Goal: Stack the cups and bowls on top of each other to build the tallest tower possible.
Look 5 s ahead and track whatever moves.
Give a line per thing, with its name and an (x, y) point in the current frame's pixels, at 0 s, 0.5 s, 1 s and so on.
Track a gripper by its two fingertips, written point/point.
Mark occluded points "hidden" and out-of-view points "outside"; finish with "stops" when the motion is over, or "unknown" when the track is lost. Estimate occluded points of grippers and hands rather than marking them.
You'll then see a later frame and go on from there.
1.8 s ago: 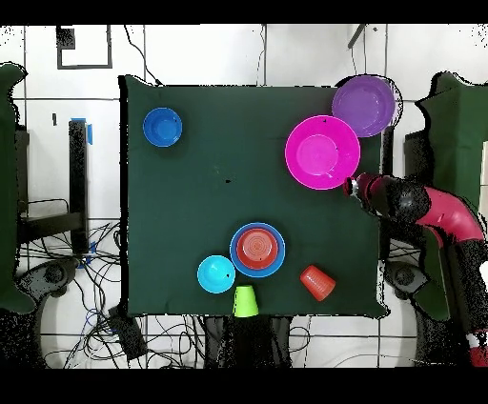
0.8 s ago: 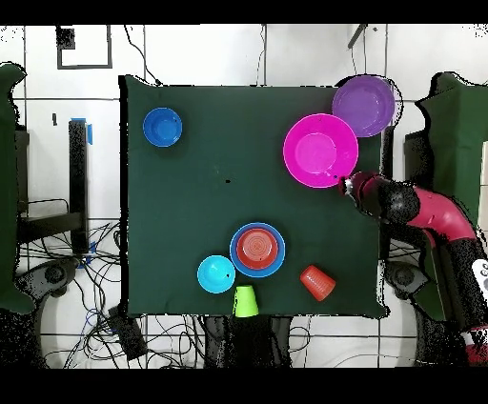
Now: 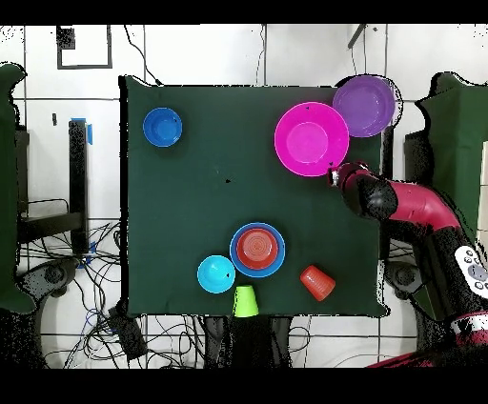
gripper: (332, 165)/(345, 162) (333, 169)/(347, 166) (332, 168)/(346, 165) (323, 166)/(337, 163) (323, 167)/(337, 165) (324, 169)/(338, 167) (318, 173)/(332, 172) (307, 187)/(320, 186) (310, 192)/(324, 191) (317, 206)/(332, 206) (357, 231)/(372, 234)

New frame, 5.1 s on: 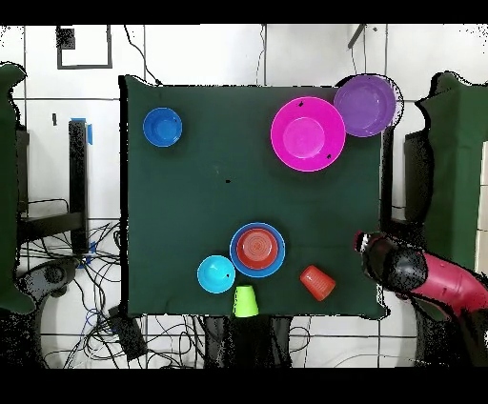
gripper: (363, 235)/(378, 238) (370, 241)/(385, 244) (360, 233)/(374, 236) (362, 219)/(377, 221) (367, 212)/(382, 215) (370, 209)/(385, 212) (375, 211)/(390, 214) (375, 197)/(390, 201) (368, 186)/(383, 190) (369, 183)/(384, 186) (372, 180)/(387, 183)

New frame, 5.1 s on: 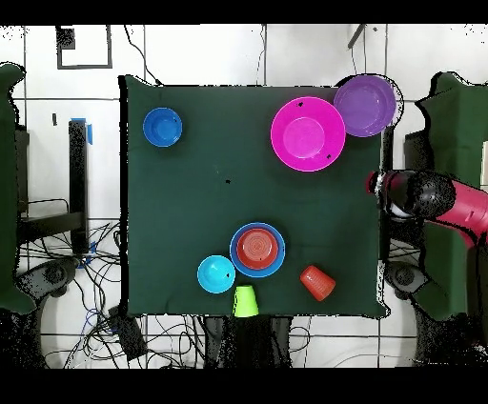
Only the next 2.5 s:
gripper: (373, 180)/(388, 183) (365, 165)/(379, 168) (348, 158)/(361, 161) (345, 155)/(358, 157) (350, 156)/(363, 158) (338, 159)/(352, 162)

